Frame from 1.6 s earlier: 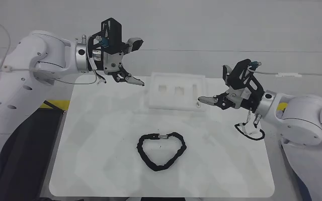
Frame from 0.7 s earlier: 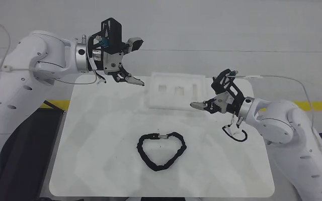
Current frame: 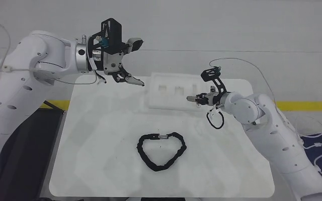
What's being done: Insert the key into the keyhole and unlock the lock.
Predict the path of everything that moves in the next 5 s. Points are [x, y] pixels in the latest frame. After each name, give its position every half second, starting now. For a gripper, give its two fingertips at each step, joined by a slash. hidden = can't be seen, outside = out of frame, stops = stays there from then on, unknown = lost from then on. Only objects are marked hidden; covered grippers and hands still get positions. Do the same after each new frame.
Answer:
small metal key: [198, 105] hidden hidden hidden [198, 105] [198, 103] [198, 102] [196, 102] [202, 102] [206, 102] [206, 102]
left gripper: [143, 41]/[144, 84] [143, 41]/[144, 84] [143, 41]/[144, 84] [143, 41]/[144, 84] [143, 41]/[144, 84] [143, 41]/[144, 84] [143, 41]/[144, 84] [143, 41]/[144, 84] [143, 41]/[144, 84] [143, 41]/[144, 84] [148, 56]/[149, 96]
right gripper: [187, 98]/[207, 87] [190, 102]/[206, 93] [192, 104]/[204, 97] [194, 104]/[203, 98] [196, 104]/[201, 100] [197, 103]/[200, 100] [198, 101]/[200, 99] [198, 102]/[200, 99] [205, 103]/[207, 101] [208, 103]/[210, 100] [209, 103]/[211, 100]

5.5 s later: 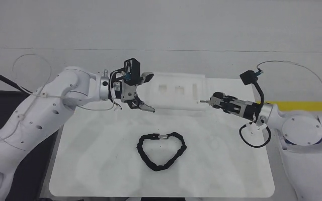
left gripper: [154, 74]/[155, 111] [158, 97]/[158, 129] [160, 109]/[158, 140] [160, 111]/[157, 142] [159, 115]/[158, 145] [165, 122]/[162, 149] [165, 126]/[163, 146] [165, 130]/[163, 144] [165, 132]/[164, 139] [167, 131]/[166, 135] [167, 131]/[166, 136]

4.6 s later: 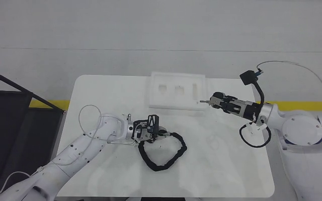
small metal key: [206, 102] [206, 107] [206, 112] [202, 114] [197, 110] [199, 106] [199, 109] [196, 115] [193, 119] stops
black chain lock: [163, 150] [162, 147] [161, 145] [160, 136] [164, 133] [168, 130] [168, 129] [168, 128] stops
left gripper: [167, 130]/[166, 134] [167, 132]/[166, 136] [167, 133]/[166, 138] [169, 130]/[167, 135] [172, 124]/[171, 129] [178, 121]/[177, 126] [178, 120]/[177, 125] [178, 118]/[177, 123] stops
right gripper: [209, 103]/[211, 100] [209, 108]/[211, 105] [209, 113]/[211, 111] [205, 115]/[207, 112] [199, 111]/[201, 109] [201, 107]/[203, 105] [201, 110]/[203, 107] [198, 116]/[200, 113] [195, 120]/[197, 117] stops

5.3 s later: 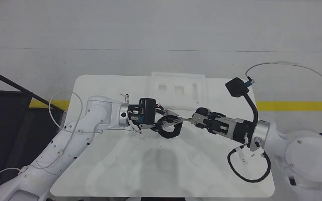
small metal key: [189, 120] [189, 120] [186, 120] [182, 120] [180, 120] [183, 122] [188, 123] [184, 119] [186, 118] [188, 117] [189, 117]
black chain lock: [169, 126] [169, 126] [169, 126] [169, 126] [169, 126] [168, 127] [165, 127] [159, 125] [162, 124] [164, 124] [166, 125]
left gripper: [179, 117]/[178, 122] [179, 117]/[178, 122] [179, 117]/[178, 122] [179, 117]/[178, 122] [179, 117]/[178, 122] [179, 118]/[178, 124] [177, 118]/[176, 123] [173, 115]/[172, 121] [175, 114]/[174, 120] [177, 113]/[176, 119] [179, 113]/[178, 120]
right gripper: [191, 120]/[193, 118] [191, 121]/[193, 118] [186, 120]/[188, 117] [181, 120]/[184, 117] [178, 118]/[186, 114] [177, 120]/[200, 106] [189, 141]/[212, 109] [191, 148]/[211, 110] [187, 151]/[206, 110] [183, 153]/[201, 110] [180, 152]/[195, 110]

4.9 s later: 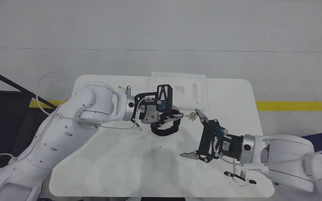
small metal key: [189, 116] [188, 123] [187, 126] [187, 127] [185, 129] [184, 132] [180, 128] [177, 133] [177, 143] [177, 150] [176, 152]
black chain lock: [166, 124] [164, 128] [163, 130] [163, 130] [164, 131] [165, 132] [165, 135] [165, 138] [163, 140] [162, 142] [161, 143]
left gripper: [179, 112]/[178, 119] [178, 117]/[177, 125] [177, 119]/[175, 128] [177, 119]/[175, 128] [177, 119]/[175, 128] [177, 120]/[175, 129] [172, 122]/[170, 129] [170, 129]/[168, 134] [172, 139]/[170, 144] [165, 120]/[164, 136] [153, 82]/[154, 116]
right gripper: [180, 155]/[196, 110] [184, 142]/[192, 114] [186, 132]/[189, 117] [185, 131]/[187, 119] [183, 133]/[184, 124] [181, 135]/[182, 130] [187, 139]/[200, 113] [198, 138]/[221, 101] [205, 137]/[229, 99] [203, 132]/[226, 93] [200, 121]/[219, 81]

